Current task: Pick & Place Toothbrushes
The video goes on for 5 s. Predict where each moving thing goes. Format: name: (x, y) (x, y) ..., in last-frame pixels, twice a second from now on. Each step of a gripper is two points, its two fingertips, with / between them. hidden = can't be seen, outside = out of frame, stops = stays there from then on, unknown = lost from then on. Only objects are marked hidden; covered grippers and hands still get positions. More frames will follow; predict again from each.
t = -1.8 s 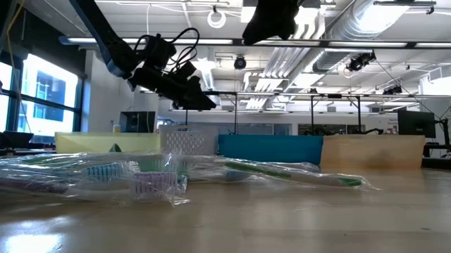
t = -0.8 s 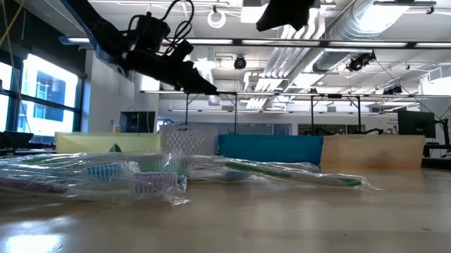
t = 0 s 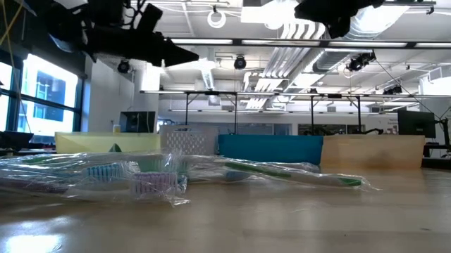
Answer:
robot's left gripper: (196, 56)/(199, 57) (172, 52)/(174, 53) (163, 37)/(162, 36) (162, 34)/(158, 33) (161, 40)/(156, 26) (106, 113)/(105, 89) (127, 91)/(122, 73) (105, 76)/(105, 76) (23, 115)/(23, 115) outside outside
robot's right gripper: (295, 12)/(294, 15) (309, 11)/(308, 14) (312, 27)/(311, 30) (318, 20)/(316, 24) (316, 26)/(314, 30) (317, 31)/(315, 35) (317, 32)/(315, 36) (317, 33)/(315, 36) (318, 34)/(316, 38) (319, 36)/(316, 40) (319, 38)/(317, 42)

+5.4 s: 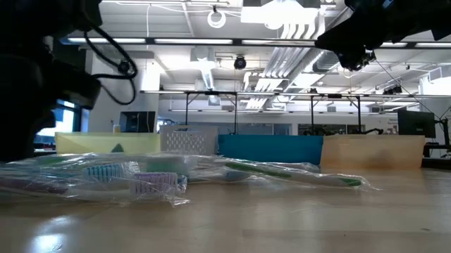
wrapped white toothbrush: hidden (48, 167) (48, 167) (48, 167) (48, 167) (48, 167) (48, 167) (46, 166) (51, 144) (130, 88) (203, 76)
wrapped green-bristled toothbrush: (99, 164) (113, 164) (118, 164) stops
robot's left gripper: (20, 173)/(20, 173) (35, 160)/(35, 160) (71, 129)/(71, 129) (75, 130)/(76, 129) (93, 130)/(101, 130) (92, 148)/(100, 149) (90, 161)/(97, 163) (87, 169)/(92, 172) (76, 158)/(77, 159) (177, 75)/(177, 75) (224, 55)/(225, 55)

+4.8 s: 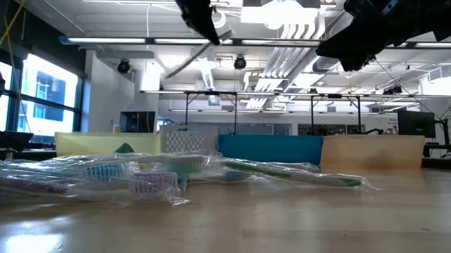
wrapped white toothbrush: (198, 55) (208, 100) (200, 116) (192, 132) hidden hidden hidden hidden hidden hidden hidden
robot's left gripper: (217, 46)/(217, 46) (224, 86)/(224, 86) (207, 113)/(208, 113) (201, 121)/(202, 120) (193, 122)/(200, 121) (193, 122)/(200, 121) (193, 122)/(200, 121) (199, 115)/(205, 116) (202, 86)/(205, 91) (206, 57)/(207, 66) (211, 59)/(208, 68)

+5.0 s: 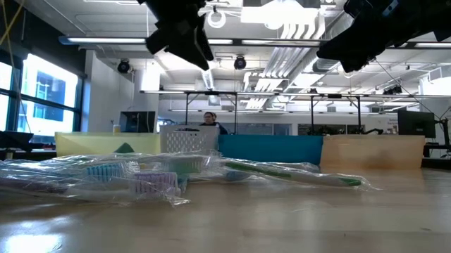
robot's left gripper: (211, 60)/(208, 69) (222, 59)/(213, 67) (204, 60)/(197, 66) (175, 32)/(172, 23) (174, 33)/(171, 24) (166, 52)/(164, 41) (136, 107)/(136, 96) (109, 152)/(113, 145) (103, 161)/(106, 156) (118, 154)/(123, 149) (117, 153)/(123, 148)

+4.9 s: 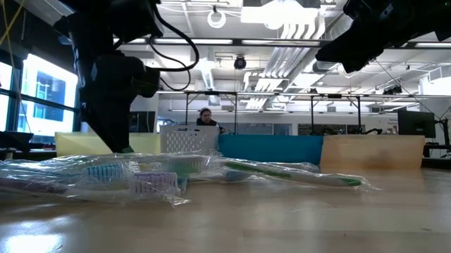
wrapped pale toothbrush: hidden hidden hidden hidden (111, 157) (143, 123) (197, 67) (201, 90) (208, 113) (203, 127) (203, 127)
robot's left gripper: (119, 153)/(125, 148) (116, 152)/(123, 148) (112, 169)/(118, 166) (109, 172)/(114, 170) (109, 168)/(109, 168) (148, 120)/(148, 120) (201, 67)/(201, 67) (208, 90)/(208, 89) (209, 116)/(210, 116) (205, 129)/(205, 129) (205, 129)/(205, 129)

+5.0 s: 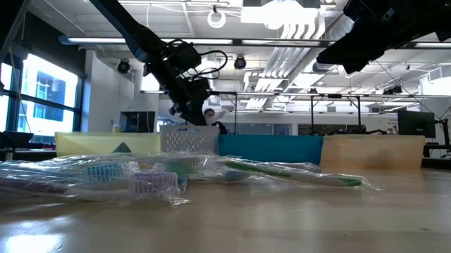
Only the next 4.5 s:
wrapped pale toothbrush: (203, 127) (202, 136) stops
robot's left gripper: (205, 129)/(205, 129) (202, 130)/(206, 130) (202, 130)/(206, 130) (202, 130)/(206, 130) (202, 130)/(206, 130) (202, 130)/(206, 130) (205, 125)/(208, 126) (205, 91)/(205, 93) (207, 78)/(201, 79) (211, 70)/(204, 71)

